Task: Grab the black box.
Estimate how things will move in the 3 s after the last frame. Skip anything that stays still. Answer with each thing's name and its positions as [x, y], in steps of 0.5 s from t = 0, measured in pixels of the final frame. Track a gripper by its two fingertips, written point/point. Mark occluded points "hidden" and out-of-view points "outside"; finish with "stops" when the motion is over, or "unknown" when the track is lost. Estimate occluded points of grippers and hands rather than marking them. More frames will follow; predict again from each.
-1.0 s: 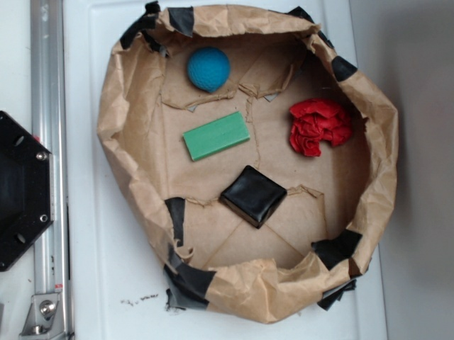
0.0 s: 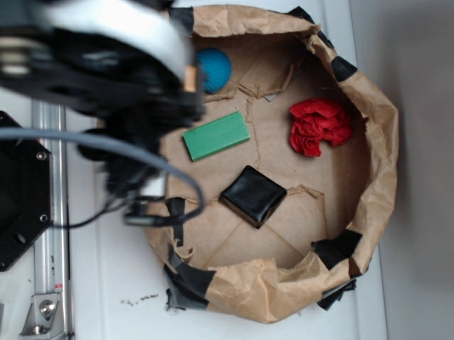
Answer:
black box: [253, 196] [253, 197] [254, 200] hidden hidden hidden [274, 143]
robot gripper: [121, 127]/[167, 127] [218, 139]/[264, 148] [282, 142]/[326, 163] [254, 166]/[300, 181] [226, 190]/[273, 200] [241, 156]/[288, 165] [250, 136]/[297, 144]

